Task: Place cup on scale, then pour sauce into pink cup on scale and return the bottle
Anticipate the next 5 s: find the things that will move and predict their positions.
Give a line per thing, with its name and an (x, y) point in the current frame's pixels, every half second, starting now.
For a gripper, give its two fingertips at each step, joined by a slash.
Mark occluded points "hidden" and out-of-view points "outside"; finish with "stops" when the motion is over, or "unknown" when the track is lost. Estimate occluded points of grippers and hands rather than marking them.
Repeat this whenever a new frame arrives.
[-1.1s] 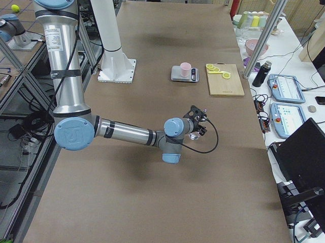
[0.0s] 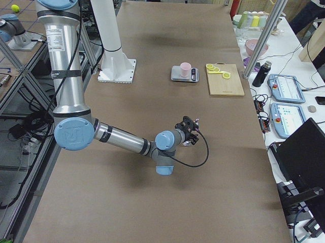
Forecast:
robot's right gripper: (189, 128)/(197, 135) (190, 129)/(197, 136) (190, 129)/(197, 136) (189, 130)/(196, 137) (187, 131)/(196, 139) (184, 131)/(195, 141) (179, 134)/(189, 144) (173, 137)/(184, 149) (175, 142)/(184, 156) (189, 141)/(194, 159) (204, 140)/(204, 158)

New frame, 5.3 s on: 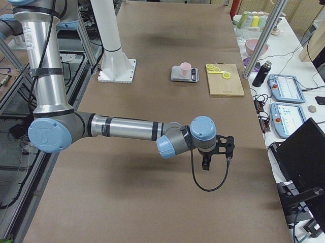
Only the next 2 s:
robot's right gripper: (210, 147)/(208, 165) (213, 162)/(210, 180) (214, 174)/(213, 194) (210, 173)/(209, 192) (198, 166)/(196, 185)

